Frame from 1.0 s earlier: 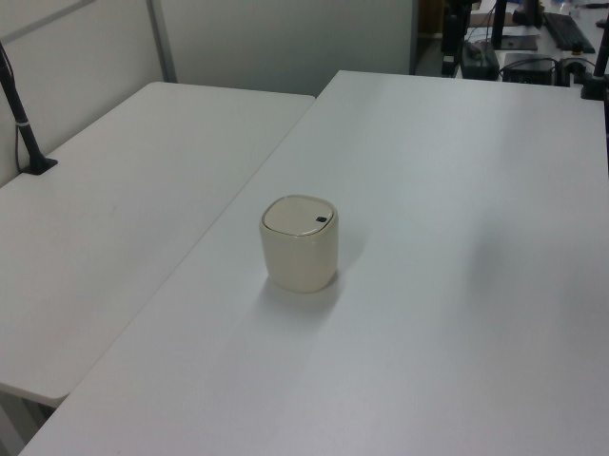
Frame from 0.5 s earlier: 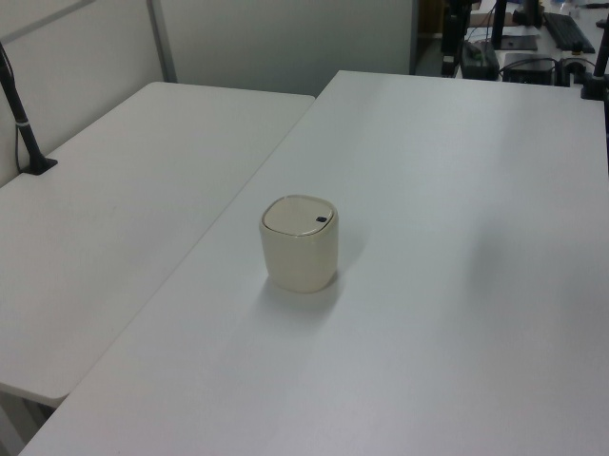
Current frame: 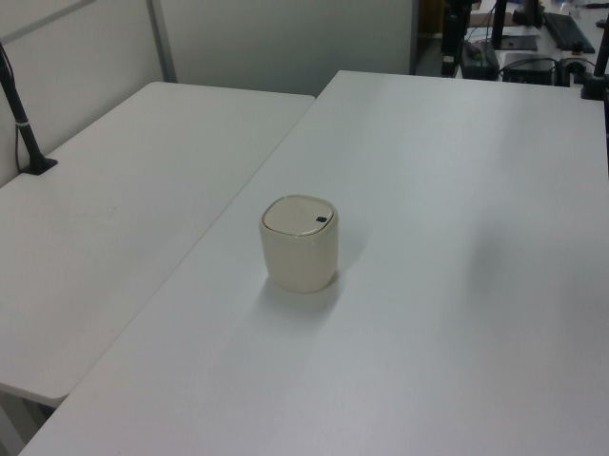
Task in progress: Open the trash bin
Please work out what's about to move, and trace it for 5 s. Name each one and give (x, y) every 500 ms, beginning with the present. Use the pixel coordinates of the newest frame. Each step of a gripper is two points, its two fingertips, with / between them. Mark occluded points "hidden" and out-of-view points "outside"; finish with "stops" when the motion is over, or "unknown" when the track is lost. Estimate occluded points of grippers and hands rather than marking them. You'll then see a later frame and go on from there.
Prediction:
gripper: (456, 58)/(448, 75) (450, 62)/(443, 79) (401, 83)/(388, 97) (346, 146)/(344, 147) (324, 177)/(324, 177) (322, 205)/(322, 205) (319, 214)/(319, 214) (324, 191)/(323, 192) (377, 117)/(376, 117) (440, 68)/(438, 69) (461, 48)/(451, 60)

